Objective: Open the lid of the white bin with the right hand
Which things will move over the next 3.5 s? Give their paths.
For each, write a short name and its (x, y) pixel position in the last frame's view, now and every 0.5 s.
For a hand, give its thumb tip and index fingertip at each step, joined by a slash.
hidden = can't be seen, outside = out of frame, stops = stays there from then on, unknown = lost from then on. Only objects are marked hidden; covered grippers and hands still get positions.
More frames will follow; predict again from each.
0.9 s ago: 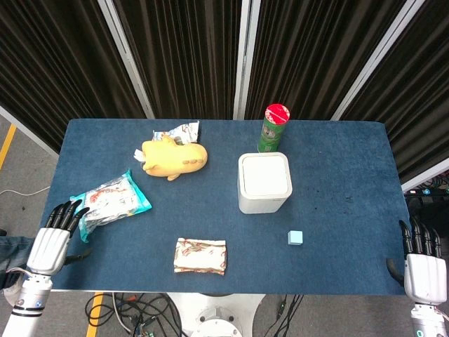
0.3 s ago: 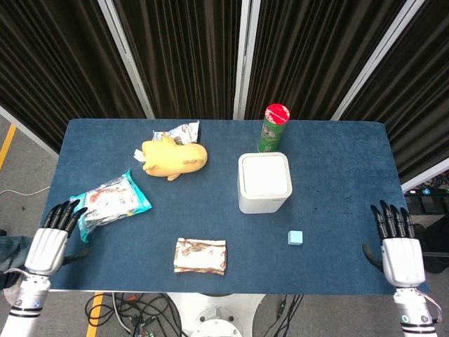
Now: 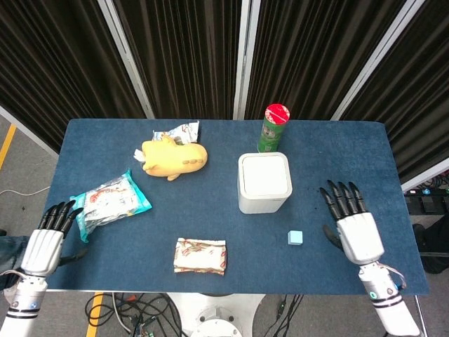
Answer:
light blue cube: (295, 237) (295, 237) (295, 237) (295, 237) (295, 237) (295, 237) (296, 240) (295, 221)
right robot hand: (324, 225)/(321, 188) (276, 217)/(260, 182) (272, 218)/(257, 183) (277, 214)/(264, 180) (296, 235)/(285, 201) (304, 250)/(292, 216) (299, 250)/(290, 227) (295, 229)/(290, 212)

